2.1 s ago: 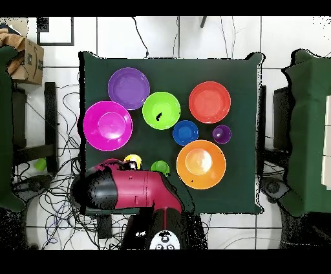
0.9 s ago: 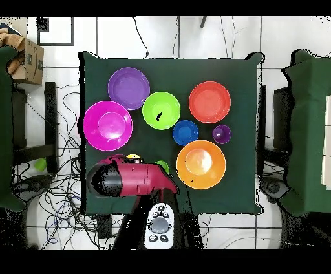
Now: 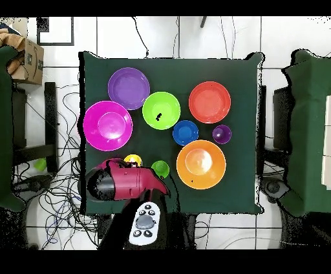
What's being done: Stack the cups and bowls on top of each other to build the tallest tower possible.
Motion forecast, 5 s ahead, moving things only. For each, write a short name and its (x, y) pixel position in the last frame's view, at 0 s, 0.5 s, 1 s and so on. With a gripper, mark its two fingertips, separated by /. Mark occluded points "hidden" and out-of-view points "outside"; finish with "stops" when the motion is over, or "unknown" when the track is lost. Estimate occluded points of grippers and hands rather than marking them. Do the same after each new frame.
gripper: (125, 161)/(135, 162) (123, 161)/(134, 162) (120, 159)/(130, 160) (119, 160)/(129, 162) (120, 160)/(130, 162) (117, 158)/(128, 160) (114, 145)/(125, 148) (120, 120)/(131, 124) (130, 105)/(140, 109) (127, 103)/(138, 107) (125, 100)/(137, 104)

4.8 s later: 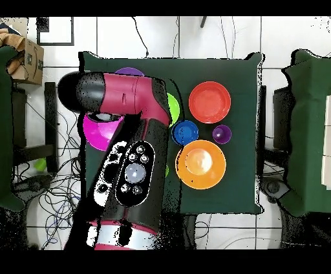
gripper: (125, 102)/(136, 106) (131, 101)/(143, 107) (160, 110)/(172, 116) (167, 109)/(179, 114) (144, 113)/(155, 117) (132, 120)/(143, 124) (124, 124)/(134, 127) (117, 127)/(127, 131) (125, 125)/(135, 129) (135, 127)/(144, 132) (135, 126)/(144, 129)

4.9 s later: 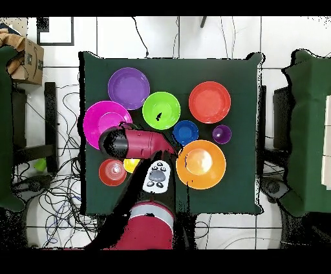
large magenta bowl: (108, 126) (108, 126) (108, 125) (108, 128) (111, 133) (108, 140) (102, 145) (103, 145) (104, 144) (106, 142) (106, 141)
gripper: (135, 125)/(144, 129) (134, 126)/(143, 129) (134, 128)/(143, 132) (134, 126)/(143, 130) (133, 117)/(141, 122) (123, 120)/(132, 124) (117, 134)/(126, 137) (123, 138)/(133, 142) (127, 146)/(137, 148) (128, 150)/(137, 152) (124, 152)/(133, 153)

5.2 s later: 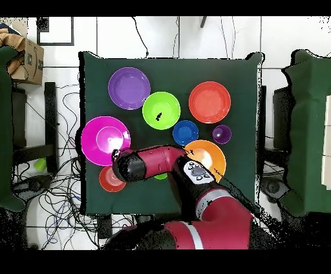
large magenta bowl: (106, 141) (106, 141) (106, 140) (106, 140) (106, 140) (106, 141) (106, 142) (106, 144) (110, 135) (113, 124) (111, 117)
gripper: (121, 152)/(130, 152) (117, 152)/(127, 152) (117, 148)/(127, 148) (118, 146)/(128, 145) (123, 147)/(132, 147) (127, 145)/(128, 145) (127, 144)/(128, 144) (126, 141)/(126, 141) (134, 133)/(134, 133) (136, 128)/(136, 128) (133, 125)/(133, 125)

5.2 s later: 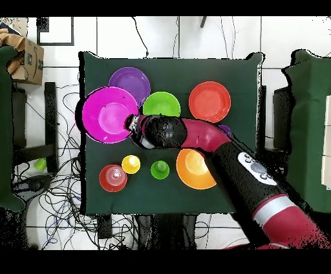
large magenta bowl: (110, 115) (119, 110) (134, 111) (145, 111) (148, 112) (153, 111) (157, 109) (157, 106) (155, 101) (151, 108) (150, 113)
gripper: (133, 124)/(133, 124) (137, 125)/(137, 125) (152, 127)/(152, 127) (164, 125)/(164, 125) (169, 124)/(169, 124) (173, 122)/(173, 122) (179, 118)/(179, 118) (182, 110)/(182, 110) (179, 102)/(179, 102) (174, 106)/(174, 106) (169, 121)/(169, 121)

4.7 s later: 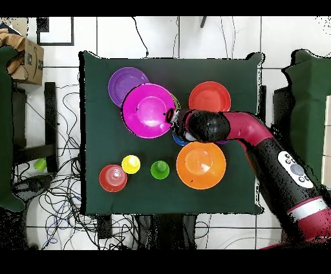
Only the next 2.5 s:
large magenta bowl: (149, 111) (150, 115) (155, 116) (161, 110) stops
gripper: (171, 115)/(171, 115) (170, 123)/(170, 123) (175, 120)/(175, 120) (178, 121)/(178, 121) (181, 121)/(181, 121) (182, 121)/(182, 121)

